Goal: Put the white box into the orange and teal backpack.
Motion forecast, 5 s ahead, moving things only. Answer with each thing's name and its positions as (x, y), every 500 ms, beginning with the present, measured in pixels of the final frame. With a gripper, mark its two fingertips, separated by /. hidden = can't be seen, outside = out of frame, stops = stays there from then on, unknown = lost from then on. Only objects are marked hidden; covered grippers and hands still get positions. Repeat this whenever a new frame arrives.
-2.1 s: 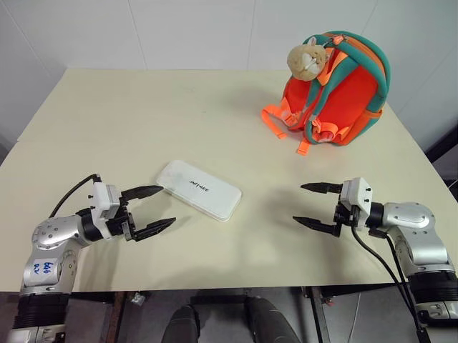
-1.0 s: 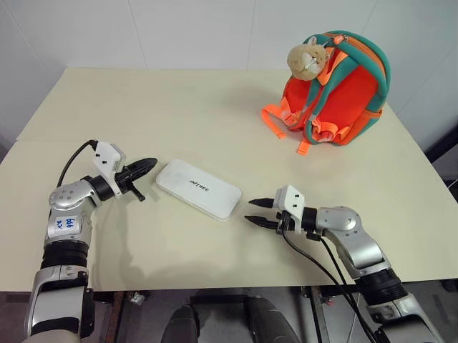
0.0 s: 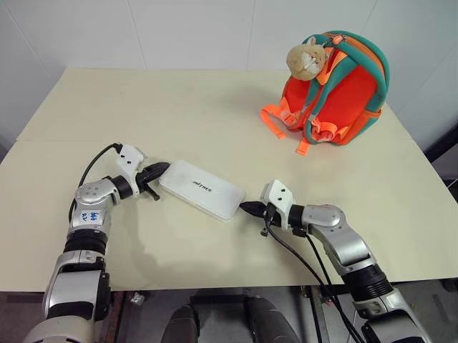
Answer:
white box: (203, 191) (220, 199) (245, 205) (248, 205) (248, 205) (249, 205) (251, 207) (249, 211) (253, 209) (231, 199) (214, 200)
orange and teal backpack: (337, 90) (337, 90) (337, 90) (337, 90) (338, 90) (344, 90) (348, 91) (348, 91) (348, 91) (339, 88) (335, 85)
plush hamster zipper charm: (307, 61) (307, 61) (307, 61) (307, 61) (308, 61) (314, 61) (319, 62) (318, 61) (318, 61) (308, 59) (305, 58)
left gripper: (169, 163)/(170, 165) (180, 183)/(181, 185) (200, 201)/(200, 204) (196, 202)/(199, 206) (179, 200)/(191, 212) (205, 207)/(214, 211) (215, 208)/(225, 210) (221, 212)/(231, 215) (218, 212)/(228, 214) (202, 207)/(210, 207) (188, 211)/(195, 211)
right gripper: (240, 204)/(239, 206) (262, 202)/(262, 204) (290, 200)/(290, 201) (297, 200)/(294, 205) (312, 189)/(300, 207) (298, 199)/(287, 213) (295, 207)/(286, 223) (296, 214)/(291, 232) (300, 222)/(297, 244) (324, 136)/(304, 152) (320, 105)/(298, 114)

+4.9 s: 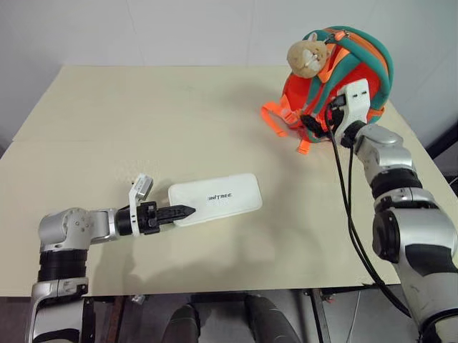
white box: (215, 199) (209, 201) (208, 199) (206, 199) (213, 196) (220, 194) (219, 194) (217, 194) (215, 194) (213, 194) (211, 191)
orange and teal backpack: (338, 86) (326, 84) (321, 82) (318, 84) (331, 86) (338, 98) (343, 101) (342, 107) (340, 106) (336, 105) (331, 102)
plush hamster zipper charm: (307, 58) (295, 56) (289, 56) (283, 54) (311, 54) (321, 63) (318, 53) (310, 72) (308, 75) (302, 75) (297, 66)
right gripper: (322, 106)/(301, 116) (312, 98)/(289, 104) (310, 96)/(290, 102) (296, 99)/(291, 102) (330, 104)/(325, 106) (348, 123)/(342, 125) (340, 119)/(333, 121) (335, 141)/(315, 150) (331, 138)/(311, 149) (312, 121)/(290, 130) (294, 118)/(285, 121)

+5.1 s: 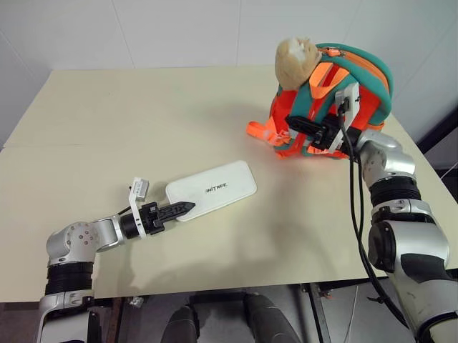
white box: (211, 191) (185, 182) (183, 165) (188, 146) (193, 127) (197, 139) (203, 155) (231, 157) (283, 149) hidden hidden
orange and teal backpack: (330, 101) (299, 139) (302, 157) (306, 168) (309, 179) (307, 178) (305, 178) (308, 178) stops
plush hamster zipper charm: (296, 64) (270, 68) (275, 107) (292, 141) (309, 176) (302, 175) (297, 174) (297, 173) (299, 163) (296, 165) (293, 167)
left gripper: (188, 205)/(195, 204) (165, 199)/(170, 197) (159, 192)/(164, 188) (159, 183)/(165, 179) (158, 174)/(165, 170) (159, 171)/(170, 178) (164, 168)/(178, 185) (192, 159)/(201, 180) (256, 153)/(260, 172) (280, 156)/(277, 178) (275, 149)/(269, 188)
right gripper: (291, 119)/(285, 119) (288, 131)/(282, 129) (303, 174)/(298, 174) (309, 196)/(304, 198) (316, 219)/(311, 222) (311, 218)/(306, 222) (307, 217)/(302, 221) (305, 216)/(301, 220) (302, 214)/(298, 218) (299, 218)/(294, 221) (296, 216)/(292, 219)

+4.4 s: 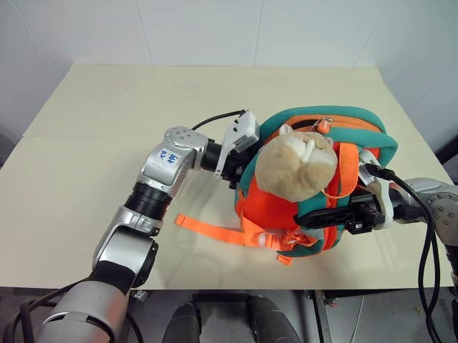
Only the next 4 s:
orange and teal backpack: (312, 179) (310, 178) (308, 177) (306, 178) (303, 180) (298, 179) (302, 181) (305, 178) (311, 180)
plush hamster zipper charm: (296, 164) (293, 167) (291, 169) (290, 169) (261, 171) (201, 170) (211, 195) (204, 200) (214, 194)
left gripper: (281, 157)/(278, 176) (276, 150)/(270, 186) (272, 144)/(263, 196) (273, 150)/(273, 184) (246, 155)/(250, 176) (189, 159)/(196, 173) (204, 185)/(209, 197) (196, 190)/(202, 208) (181, 193)/(187, 223)
right gripper: (299, 218)/(295, 222) (297, 217)/(292, 220) (294, 215)/(290, 218) (292, 214)/(288, 217) (291, 214)/(288, 218) (291, 217)/(287, 221) (291, 217)/(287, 221) (292, 215)/(286, 218) (333, 193)/(315, 219)

